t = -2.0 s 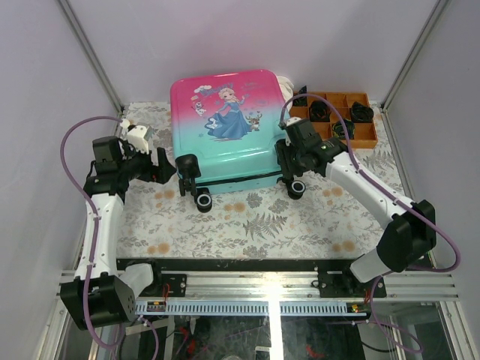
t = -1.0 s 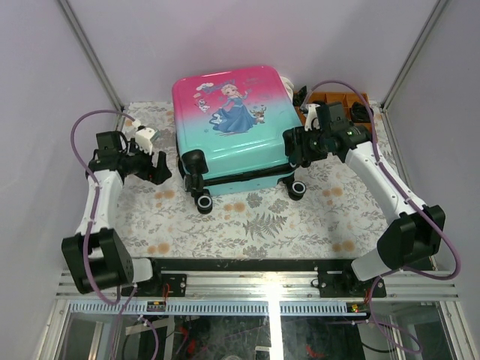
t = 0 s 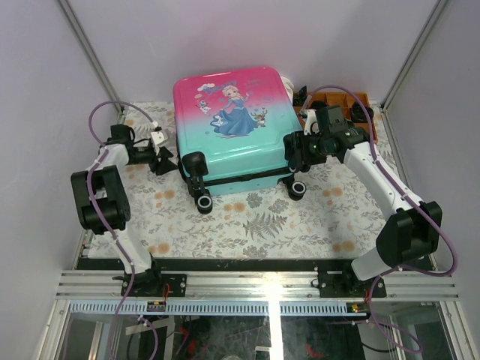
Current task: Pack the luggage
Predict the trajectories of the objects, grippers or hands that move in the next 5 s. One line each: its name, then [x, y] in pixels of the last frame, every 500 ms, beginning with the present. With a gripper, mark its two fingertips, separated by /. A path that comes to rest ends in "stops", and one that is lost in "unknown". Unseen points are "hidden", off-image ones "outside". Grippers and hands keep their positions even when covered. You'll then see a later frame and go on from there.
robot's left gripper: [173, 155]/[178, 165] [180, 159]/[181, 160] [174, 175]/[174, 175] [185, 190]/[185, 191] [206, 205]/[206, 206] [231, 218]/[233, 221] [212, 204]/[207, 227] [217, 204]/[201, 213] [214, 201]/[199, 206] [209, 200]/[208, 201] [241, 194]/[240, 194]

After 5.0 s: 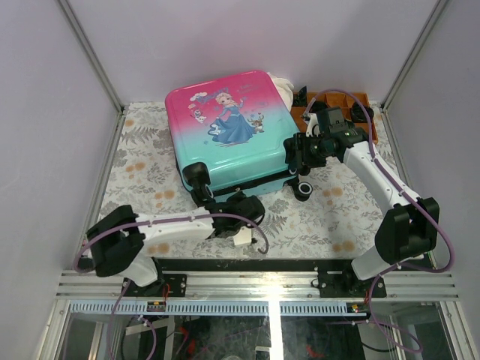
robot's left gripper: [242, 194]/[241, 194] [273, 183]/[272, 183] [292, 179]/[279, 183] [273, 180]/[256, 197] [209, 138]/[227, 165] [147, 128]/[178, 133] [136, 141]/[164, 137] [144, 146]/[172, 146] [191, 165]/[206, 190] [220, 168]/[225, 199] [227, 190]/[209, 215]
robot's right gripper: [288, 167]/[301, 167] [288, 167]/[300, 167] [288, 167]/[300, 167] [288, 168]/[309, 162] [286, 197]/[302, 188] [273, 194]/[289, 184] [271, 191]/[284, 184] [278, 187]/[280, 186] [282, 194]/[284, 193] [287, 193]/[288, 193] [287, 193]/[288, 193]

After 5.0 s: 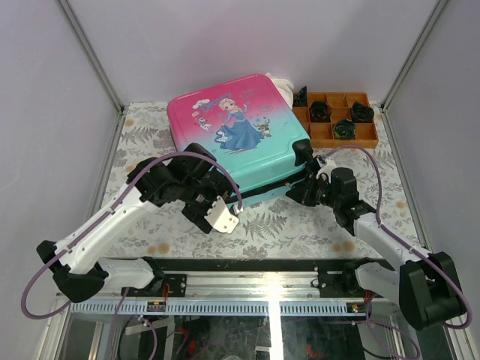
pink and teal suitcase: [239, 142] [239, 142] [240, 142] [251, 143] [254, 144] [254, 144] [254, 144] [255, 145] [255, 146] [252, 146] [233, 150]
wooden compartment tray: [335, 120] [335, 120] [336, 120] [343, 119] stops
robot's left gripper: [227, 188]/[210, 214] [224, 200]/[201, 218] [213, 220]/[210, 222] [196, 220]/[194, 221] [237, 197]/[211, 218] [258, 201]/[232, 218] [249, 205]/[236, 212] [242, 209]/[229, 215] [242, 209]/[229, 216] [234, 185]/[223, 216] [165, 140]/[189, 142]
robot's right gripper: [287, 193]/[288, 193] [288, 193]/[289, 193] [298, 191]/[299, 191] [320, 184]/[321, 184] [319, 184]/[320, 184] [318, 184]/[319, 184] [318, 184]/[319, 184] [332, 178]/[332, 179] [333, 162]/[334, 162] [324, 162]/[325, 162] [298, 177]/[298, 177]

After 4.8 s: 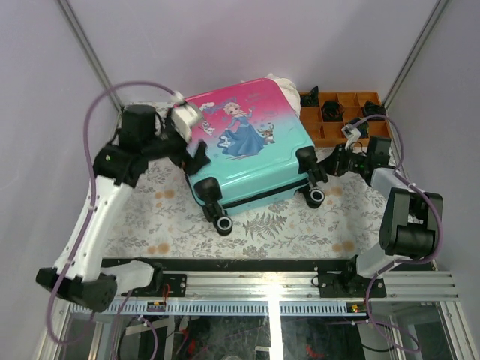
pink and teal suitcase: [245, 147] [215, 154] [214, 153] [214, 152] [214, 152] [215, 151] [216, 150] [217, 149] [217, 149] [218, 154] [223, 160]
robot's left gripper: [192, 139]/[211, 161] [163, 136]/[186, 136] [219, 132]/[236, 149] [272, 179]/[268, 208] [272, 214]/[265, 226] [247, 226]/[238, 242] [268, 189]/[246, 213] [286, 178]/[262, 191] [278, 184]/[266, 188] [273, 201]/[259, 203] [267, 224]/[253, 224]
robot's right gripper: [313, 167]/[314, 167] [278, 200]/[279, 199] [273, 202]/[274, 202] [272, 205]/[272, 205] [278, 202]/[279, 202] [283, 187]/[284, 186] [283, 186]/[284, 186] [283, 186]/[283, 186] [283, 186]/[283, 186] [287, 183]/[287, 183] [293, 161]/[294, 161]

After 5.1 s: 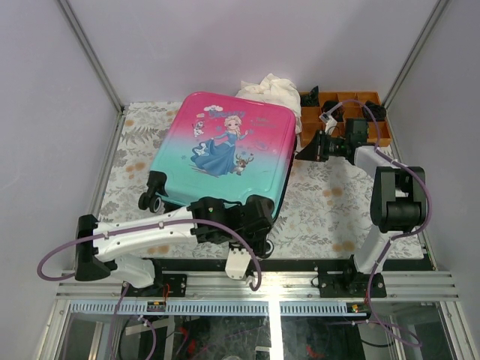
pink and teal suitcase: [224, 161] [227, 165] [227, 165] [232, 161] [240, 146] [241, 141] [241, 141] [241, 141] [237, 144] [234, 146] [231, 145]
robot's left gripper: [266, 227]/[252, 227] [262, 237]/[241, 241] [226, 208]/[211, 238] [174, 167]/[180, 196] [162, 113]/[179, 136] [186, 155]/[202, 180] [203, 181]/[217, 204] [209, 187]/[215, 197] [189, 184]/[193, 196] [172, 179]/[174, 193] [169, 175]/[169, 188]
robot's right gripper: [296, 156]/[297, 156] [305, 152]/[306, 152] [305, 154]/[306, 154] [306, 157]/[307, 157] [293, 172]/[294, 172] [285, 177]/[286, 176] [285, 177]/[286, 177] [286, 177]/[287, 177] [299, 180]/[300, 180] [310, 175]/[311, 175] [305, 161]/[305, 161]

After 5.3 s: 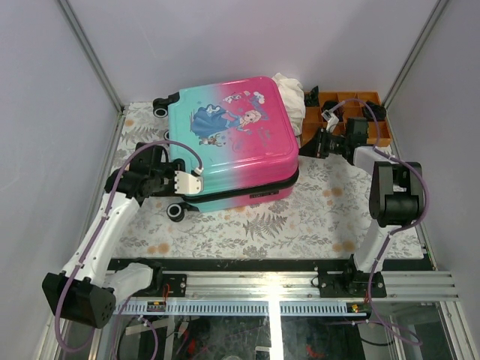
pink and teal suitcase: [229, 145] [228, 144] [227, 143] [222, 146] [214, 150] [205, 154] [204, 155] [204, 155] [204, 155] [214, 155] [226, 154]
robot's left gripper: [166, 172]/[166, 185] [164, 170]/[164, 183] [171, 146]/[188, 171] [159, 131]/[180, 133] [188, 119]/[202, 132] [223, 142]/[237, 168] [237, 159]/[247, 188] [238, 172]/[244, 196] [239, 176]/[242, 199] [229, 177]/[232, 207] [237, 172]/[243, 202]
robot's right gripper: [297, 152]/[297, 152] [288, 148]/[289, 148] [287, 148]/[288, 148] [280, 153]/[281, 153] [264, 175]/[265, 174] [256, 193]/[257, 193] [257, 193]/[258, 192] [271, 178]/[272, 178] [279, 168]/[280, 167] [285, 185]/[286, 184] [292, 191]/[293, 191]

